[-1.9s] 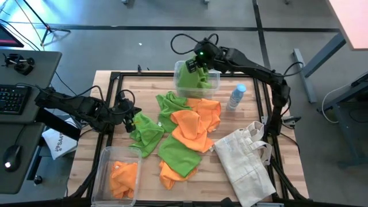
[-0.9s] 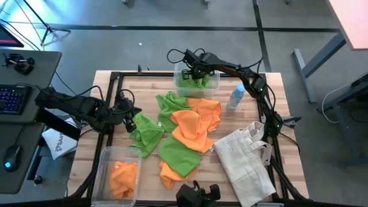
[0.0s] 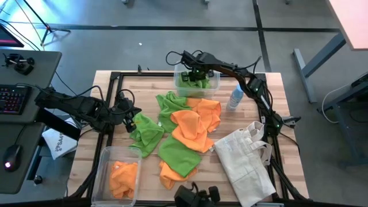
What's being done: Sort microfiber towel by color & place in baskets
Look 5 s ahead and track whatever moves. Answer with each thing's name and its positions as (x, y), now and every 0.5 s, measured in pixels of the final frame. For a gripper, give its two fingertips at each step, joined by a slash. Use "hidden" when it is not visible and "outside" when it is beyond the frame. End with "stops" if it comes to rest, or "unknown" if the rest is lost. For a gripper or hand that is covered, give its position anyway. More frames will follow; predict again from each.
orange microfiber towel: (191, 131) (191, 131) (191, 131) (191, 131) (191, 131) (191, 131) (191, 131) (191, 131) (191, 131) (187, 125) (183, 124)
robot's left gripper: (141, 110)/(141, 110) (141, 110)/(141, 110) (142, 113)/(143, 115) (143, 113)/(143, 115) (143, 113)/(144, 115) (144, 113)/(145, 115) (155, 114)/(156, 117) (165, 119)/(165, 122) (166, 121)/(166, 124) (171, 118)/(172, 121) (174, 114)/(174, 121)
robot's right gripper: (193, 80)/(197, 80) (200, 74)/(204, 73) (194, 97)/(198, 95) (194, 129)/(198, 125) (206, 141)/(207, 140) (216, 136)/(216, 134) (205, 128)/(209, 123) (196, 125)/(201, 121) (190, 124)/(192, 122) (189, 120)/(189, 120) (186, 119)/(186, 119)

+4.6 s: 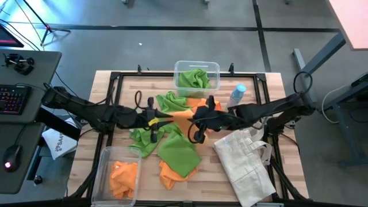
orange microfiber towel: (186, 124) (182, 125) (177, 125) (176, 126) (165, 123) (146, 133) (130, 160) (123, 176) stops
robot's left gripper: (173, 117)/(173, 120) (174, 113)/(174, 121) (175, 116)/(176, 124) (175, 120)/(175, 121) (169, 117)/(169, 117) (150, 125)/(150, 125) (132, 151)/(132, 151) (120, 173)/(120, 173) (127, 168)/(127, 168) (123, 175)/(123, 175) (126, 171)/(126, 172)
robot's right gripper: (188, 119)/(189, 118) (184, 120)/(184, 120) (175, 120)/(175, 120) (175, 119)/(175, 118) (192, 124)/(194, 119) (211, 118)/(214, 113) (211, 117)/(214, 112) (211, 119)/(214, 114) (211, 119)/(214, 114) (209, 118)/(212, 113) (208, 118)/(211, 113)

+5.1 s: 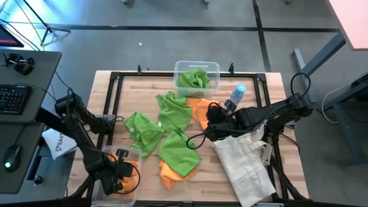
robot's left gripper: (126, 171)/(126, 172) (124, 171)/(123, 176) (119, 169)/(118, 174) (122, 163)/(121, 169) (119, 159)/(118, 169) (116, 157)/(116, 166) (126, 165)/(124, 174) (125, 170)/(124, 178) (118, 165)/(117, 174) (128, 151)/(128, 159) (134, 134)/(135, 142)
robot's right gripper: (208, 117)/(211, 113) (208, 116)/(211, 112) (207, 116)/(210, 111) (206, 115)/(209, 111) (204, 116)/(207, 111) (203, 116)/(207, 111) (203, 116)/(207, 111) (203, 117)/(207, 113) (203, 120)/(206, 115) (194, 130)/(197, 126) (181, 143)/(184, 138)

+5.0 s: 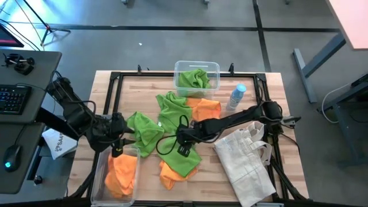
green microfiber towel: (179, 154) (179, 154) (179, 154) (184, 138) (187, 117) (190, 94) (194, 72) (194, 75) (193, 79) stops
robot's left gripper: (135, 133)/(135, 141) (137, 129)/(138, 137) (140, 118)/(142, 126) (140, 108)/(141, 116) (139, 110)/(140, 117) (138, 101)/(141, 108) (137, 97)/(140, 103) stops
robot's right gripper: (181, 143)/(183, 138) (180, 145)/(182, 141) (180, 143)/(181, 143) (182, 121)/(182, 121) (188, 83)/(188, 83) (199, 49)/(199, 49) (203, 39)/(203, 39) (195, 63)/(195, 63) (194, 72)/(194, 72) (194, 79)/(194, 79) (196, 86)/(196, 86)

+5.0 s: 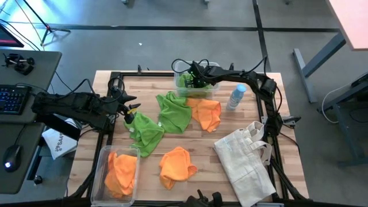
robot's left gripper: (137, 98)/(140, 104) (137, 99)/(141, 105) (138, 101)/(141, 106) (141, 106)/(143, 112) (150, 111)/(153, 117) (153, 113)/(156, 119) (159, 119)/(161, 124) (166, 126)/(168, 130) (169, 132)/(171, 137) (157, 126)/(160, 130) (152, 127)/(156, 132)
robot's right gripper: (196, 86)/(196, 86) (191, 83)/(195, 83) (197, 72)/(202, 71) (196, 91)/(199, 90) (205, 119)/(205, 119) (212, 134)/(212, 134) (215, 139)/(215, 139) stops

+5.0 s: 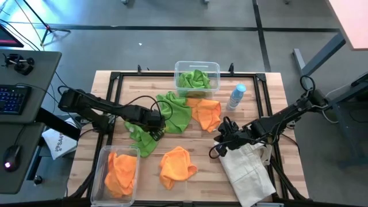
green microfiber towel: (145, 134) (144, 135) (158, 114) (171, 94) (185, 74) (195, 73) stops
robot's left gripper: (152, 127)/(156, 132) (151, 129)/(154, 133) (151, 125)/(151, 125) (161, 93)/(161, 93) (182, 62)/(182, 62) (196, 61)/(196, 61) (198, 72)/(198, 72) (194, 76)/(196, 78) (193, 64)/(196, 68) (179, 67)/(180, 70) (166, 90)/(166, 90)
robot's right gripper: (214, 139)/(214, 139) (214, 138)/(214, 138) (214, 138)/(214, 138) (214, 137)/(214, 137) (213, 131)/(213, 131) (213, 128)/(213, 128) (213, 127)/(213, 127) (213, 126)/(213, 126) (213, 126)/(213, 126) (214, 121)/(214, 121) (212, 118)/(213, 118)

